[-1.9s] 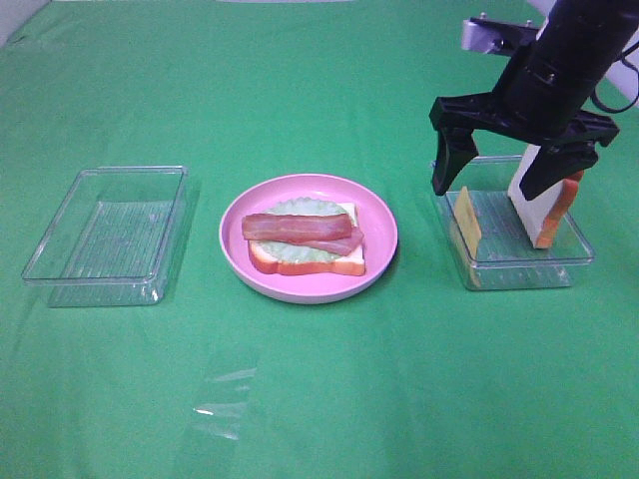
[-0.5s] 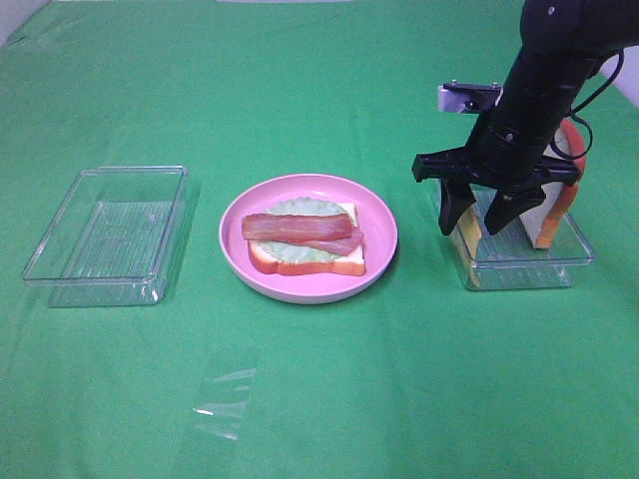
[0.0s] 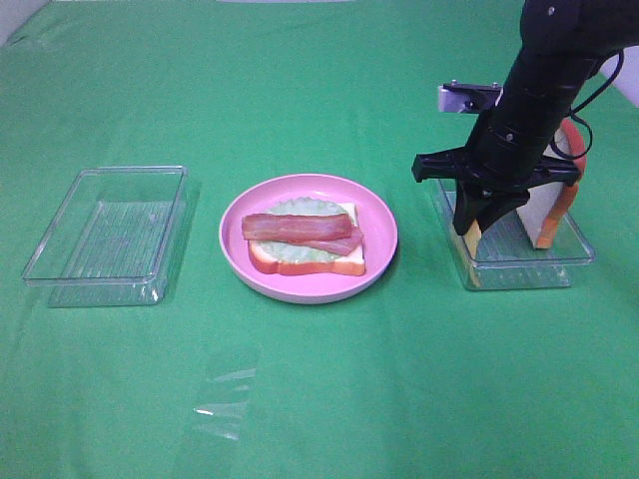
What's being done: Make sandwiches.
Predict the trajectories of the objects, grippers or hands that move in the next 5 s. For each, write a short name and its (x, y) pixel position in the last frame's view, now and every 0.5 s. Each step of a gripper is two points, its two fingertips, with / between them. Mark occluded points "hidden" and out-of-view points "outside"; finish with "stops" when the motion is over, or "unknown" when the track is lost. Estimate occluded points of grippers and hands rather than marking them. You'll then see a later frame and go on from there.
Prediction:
yellow cheese slice: (469, 228) (475, 227) (484, 196) (378, 150) (287, 159) (292, 193) (295, 206) (306, 217) (315, 229) stops
black gripper: (460, 234)/(480, 231) (470, 235)/(481, 231) (482, 190)/(493, 185) (378, 146)/(388, 145) (283, 155)/(291, 157) (288, 190)/(296, 191) (295, 202)/(305, 203) (302, 205)/(325, 211) (318, 185)/(388, 191) (398, 163)/(475, 168) (477, 141)/(562, 145)

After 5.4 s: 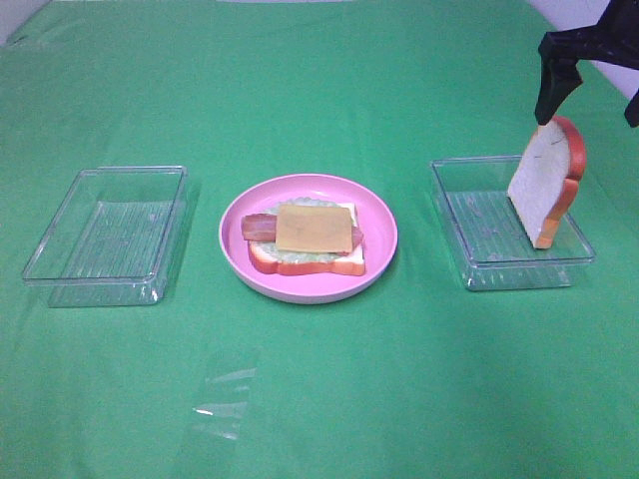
white bread slice: (546, 181) (546, 181) (546, 181) (546, 181) (543, 169) (537, 146) (531, 124) (406, 133) (299, 155) (297, 194) (302, 204)
black gripper: (541, 124)/(632, 126) (520, 156)/(604, 159) (524, 172)/(579, 170) (537, 173)/(568, 167) (537, 160)/(564, 155) (532, 136)/(559, 133) (528, 111)/(553, 111) (406, 120)/(430, 126) (302, 142)/(325, 153) (300, 181)/(321, 190) (305, 192)/(326, 199)

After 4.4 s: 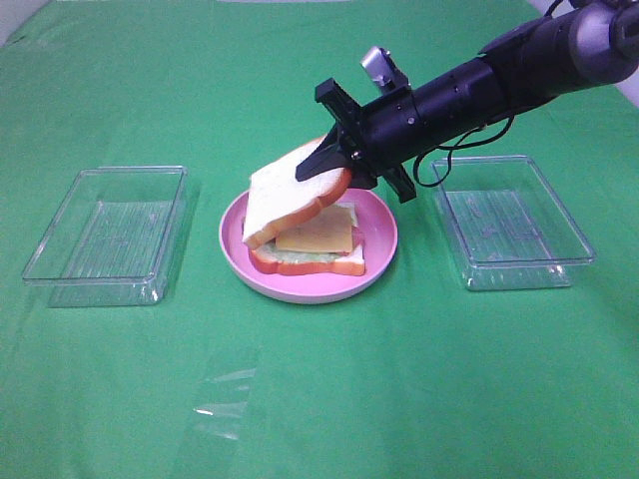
white bread slice: (296, 192) (301, 202) (308, 210) (318, 218) stops
black gripper: (299, 179)/(319, 188) (304, 190)/(325, 197) (307, 199)/(331, 208) (332, 195)/(383, 205) (422, 173)/(492, 179) (523, 159)/(602, 163) (617, 278)/(637, 279) outside outside outside outside

